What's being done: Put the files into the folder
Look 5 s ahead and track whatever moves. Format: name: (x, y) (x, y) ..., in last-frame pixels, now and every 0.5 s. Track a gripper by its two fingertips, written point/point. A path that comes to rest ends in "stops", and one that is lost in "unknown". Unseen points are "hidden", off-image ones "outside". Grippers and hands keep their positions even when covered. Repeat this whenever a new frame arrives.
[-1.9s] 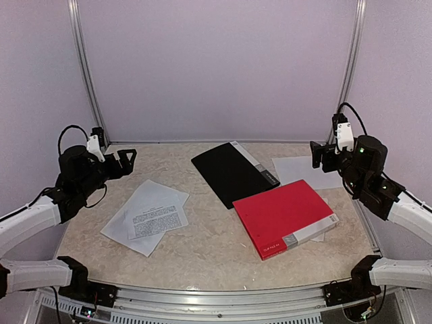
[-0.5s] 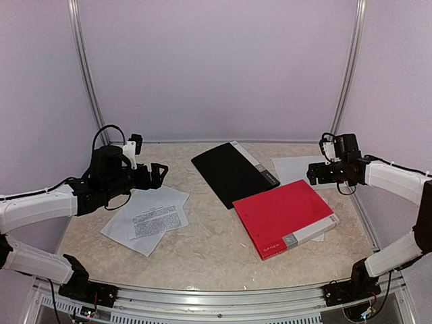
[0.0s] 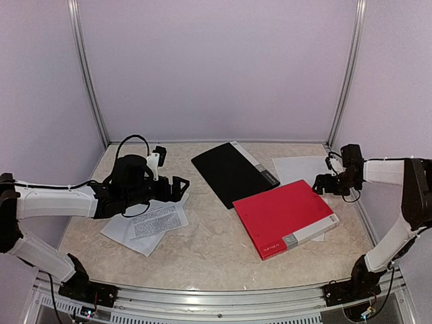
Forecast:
red clip folder: (284, 217) (284, 217) (284, 217) (278, 222) (268, 226) (269, 228) (269, 228) (267, 228) (262, 228) (259, 226) (247, 211)
left gripper: (189, 182)/(186, 182) (216, 194)/(211, 187) (229, 199)/(225, 190) (235, 205)/(233, 195) (238, 205)/(232, 200) (234, 211)/(228, 205) (234, 216)/(229, 209) (234, 215)/(229, 208) (227, 209)/(224, 206) (224, 206)/(222, 204) (219, 187)/(218, 185)
right gripper: (313, 190)/(315, 184) (309, 196)/(313, 190) (307, 201)/(311, 194) (305, 203)/(309, 198) (301, 204)/(304, 200) (300, 205)/(303, 201) (299, 206)/(302, 202) (297, 207)/(300, 203) (295, 207)/(298, 203) (293, 209)/(296, 204) (295, 195)/(297, 192)

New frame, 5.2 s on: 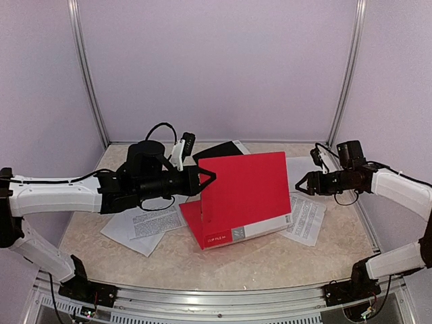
red clip folder: (240, 203) (222, 171) (215, 145) (197, 139) (178, 124) (208, 184) (219, 191) (226, 192) (231, 193) stops
black clip folder: (235, 172) (234, 171) (233, 167) (231, 165) stops
left gripper: (216, 177)/(215, 175) (197, 141)/(197, 139) (184, 112)/(183, 110) (166, 106)/(166, 103) (170, 103)/(168, 101) (238, 196)/(236, 194) (266, 234)/(264, 232) (272, 250)/(270, 247) (247, 225)/(240, 218) (238, 220)/(229, 209) (226, 228)/(218, 209)
right gripper: (296, 188)/(298, 184) (297, 179)/(299, 176) (295, 181)/(297, 177) (292, 184)/(296, 180) (289, 186)/(292, 182) (291, 180)/(294, 176) (296, 167)/(298, 163) (302, 161)/(305, 158) (284, 196)/(287, 191) (266, 227)/(271, 222) (252, 240)/(257, 235)

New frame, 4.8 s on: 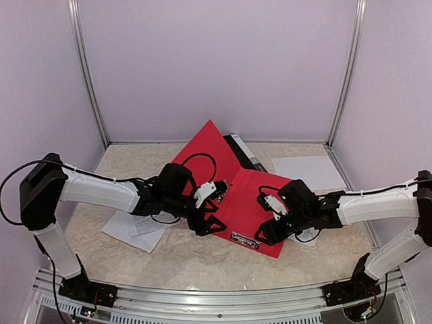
red clip folder: (229, 193) (229, 193) (229, 193) (229, 193) (226, 193) (221, 192) (213, 195) (210, 195) (209, 196) (210, 196) (213, 196)
left gripper: (226, 228)/(218, 209) (227, 229)/(219, 209) (226, 230)/(219, 210) (225, 230)/(219, 210) (225, 231)/(220, 210) (225, 233)/(223, 210) (227, 245)/(229, 221) (233, 247)/(236, 228) (237, 245)/(238, 231) (239, 244)/(240, 234) (240, 244)/(240, 236)
right gripper: (254, 238)/(259, 232) (247, 247)/(251, 242) (250, 248)/(253, 243) (253, 248)/(255, 244) (254, 248)/(257, 244) (256, 246)/(258, 242) stops

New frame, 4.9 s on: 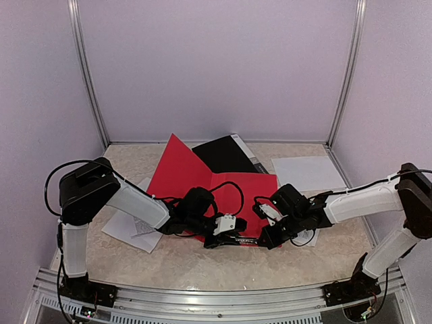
red clip folder: (213, 196) (209, 196) (206, 196) (208, 196) (209, 196) (211, 196) (212, 195) (212, 195) (212, 195) (204, 199) (200, 200)
right gripper: (257, 244)/(259, 240) (254, 242)/(256, 238) (254, 241)/(256, 238) (256, 241)/(258, 238) (257, 241)/(258, 238) (257, 242)/(259, 238) (257, 242)/(259, 238) (257, 241)/(259, 238) (257, 240)/(259, 237) (255, 236)/(257, 233) (254, 233)/(255, 230)

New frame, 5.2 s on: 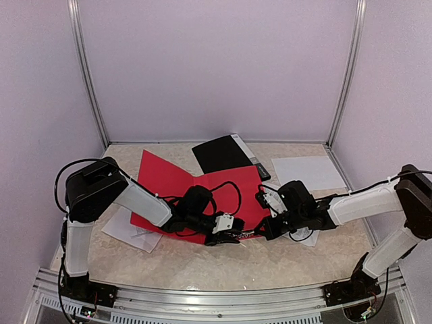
left gripper: (240, 242)/(241, 234) (241, 248)/(242, 231) (239, 242)/(238, 223) (236, 239)/(232, 219) (227, 237)/(221, 218) (216, 235)/(211, 217) (212, 234)/(206, 216) (211, 234)/(205, 216) (211, 234)/(205, 216) (211, 234)/(205, 216) (213, 230)/(205, 212)
right gripper: (254, 232)/(255, 229) (253, 229)/(255, 226) (252, 230)/(255, 226) (245, 234)/(248, 229) (232, 237)/(237, 231) (220, 240)/(225, 233) (215, 240)/(221, 232) (216, 237)/(222, 230) (222, 247)/(226, 240) (219, 250)/(225, 243) (226, 235)/(232, 229)

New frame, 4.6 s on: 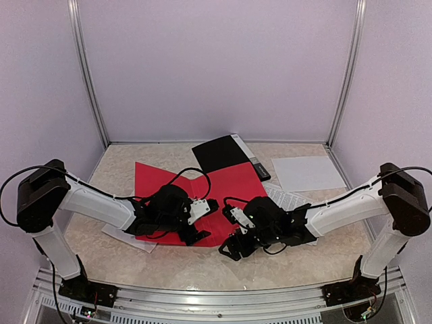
densely printed paper sheet: (283, 212) (283, 212) (283, 212) (283, 212) (284, 212) (286, 211) (291, 206) (294, 190) (291, 166) (269, 171) (258, 181)
left gripper: (211, 234)/(205, 215) (213, 228)/(205, 210) (217, 227)/(207, 207) (221, 225)/(209, 205) (224, 224)/(212, 203) (225, 225)/(213, 204) (225, 223)/(213, 201) (228, 211)/(216, 191) (234, 187)/(218, 169) (230, 182)/(218, 167) (236, 169)/(226, 156)
right gripper: (219, 251)/(224, 244) (229, 229)/(235, 223) (259, 222)/(264, 216) (290, 215)/(294, 209) (316, 208)/(318, 203) (317, 204)/(319, 201) (322, 192)/(323, 190) (320, 168)/(320, 166) (311, 147)/(312, 145) (285, 151)/(286, 149) (279, 151)/(280, 149)

